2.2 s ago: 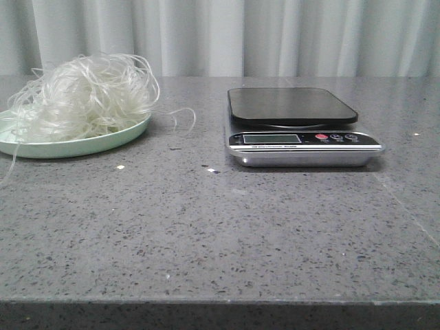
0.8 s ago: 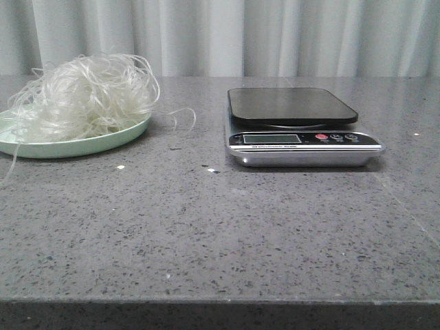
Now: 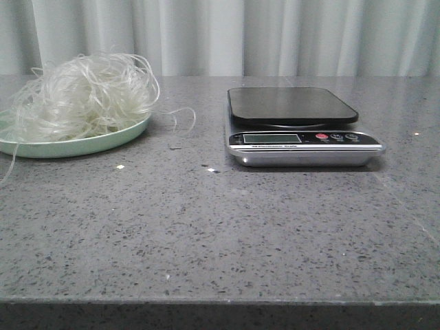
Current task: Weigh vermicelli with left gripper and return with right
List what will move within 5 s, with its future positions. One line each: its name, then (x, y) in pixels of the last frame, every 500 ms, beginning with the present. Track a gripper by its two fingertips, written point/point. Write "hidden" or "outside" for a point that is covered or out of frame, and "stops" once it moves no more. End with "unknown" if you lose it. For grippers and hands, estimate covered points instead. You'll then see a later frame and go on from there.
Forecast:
white vermicelli bundle: (87, 100) (87, 100) (85, 102) (84, 97) (82, 88) hidden (285, 29) (290, 74) (291, 74) (294, 73) (296, 72)
left gripper: outside (60, 60)/(104, 60) (73, 94)/(106, 102) (85, 97)/(99, 99) (82, 81)/(96, 83) outside outside (282, 67)/(296, 70) (267, 55)/(297, 61) (258, 48)/(297, 56) outside

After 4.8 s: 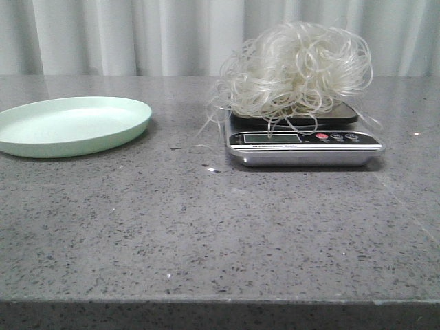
white vermicelli bundle: (296, 72) (296, 72) (296, 72) (296, 72) (296, 72) (296, 72) (296, 72) (292, 78) (286, 80) (274, 63) (213, 0)
right gripper: outside outside outside outside outside outside (290, 7)/(339, 17) (266, 56)/(318, 56) (272, 63)/(310, 62) (279, 59)/(302, 60) outside

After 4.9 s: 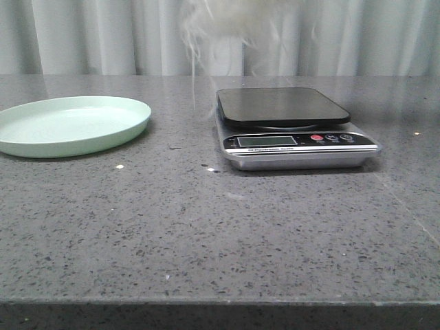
white vermicelli bundle: (244, 0) (86, 2) (77, 99) (78, 96) (80, 96) stops
right gripper: outside outside (67, 65)/(98, 67) (56, 49)/(104, 56) outside outside outside outside outside outside outside

